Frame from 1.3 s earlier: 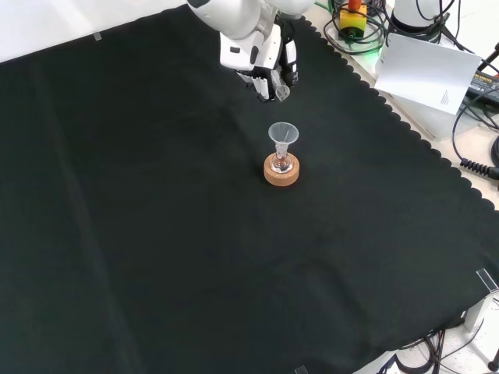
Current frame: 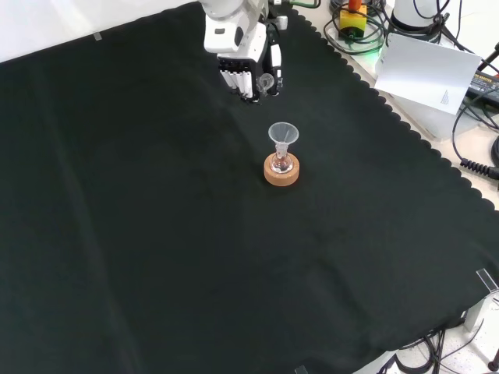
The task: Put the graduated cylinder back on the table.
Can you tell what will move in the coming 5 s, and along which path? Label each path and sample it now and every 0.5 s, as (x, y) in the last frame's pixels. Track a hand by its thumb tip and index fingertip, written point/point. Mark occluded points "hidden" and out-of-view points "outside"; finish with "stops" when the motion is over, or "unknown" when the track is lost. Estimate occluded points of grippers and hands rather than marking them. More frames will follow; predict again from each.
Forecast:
clear graduated cylinder: (264, 83) (254, 93) (245, 103) (235, 112) (232, 126) (227, 136) (218, 134) (212, 134) stops
five-fingered robot hand: (274, 93)/(254, 100) (266, 101)/(246, 107) (258, 110)/(238, 115) (249, 118)/(229, 122) (245, 133)/(226, 137) (240, 144)/(221, 149) (231, 143)/(210, 145) (225, 142)/(203, 144) (224, 143)/(201, 142) (223, 142)/(200, 139) (223, 142)/(201, 138)

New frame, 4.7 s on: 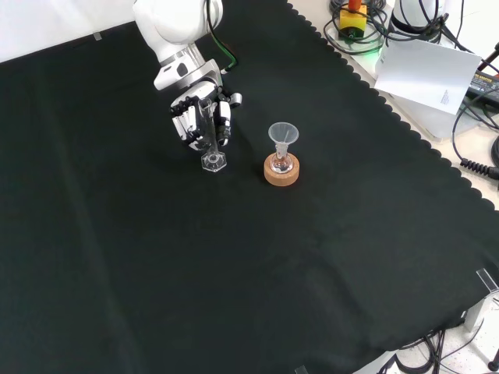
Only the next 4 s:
clear graduated cylinder: (210, 133) (211, 133) (211, 133) (206, 134) (202, 135) (198, 134) stops
five-fingered robot hand: (222, 142)/(200, 139) (223, 143)/(201, 138) (222, 143)/(203, 138) (218, 143)/(200, 143) (216, 143)/(195, 145) (218, 139)/(181, 140) (215, 124)/(168, 122) (210, 105)/(155, 100) (205, 87)/(143, 79)

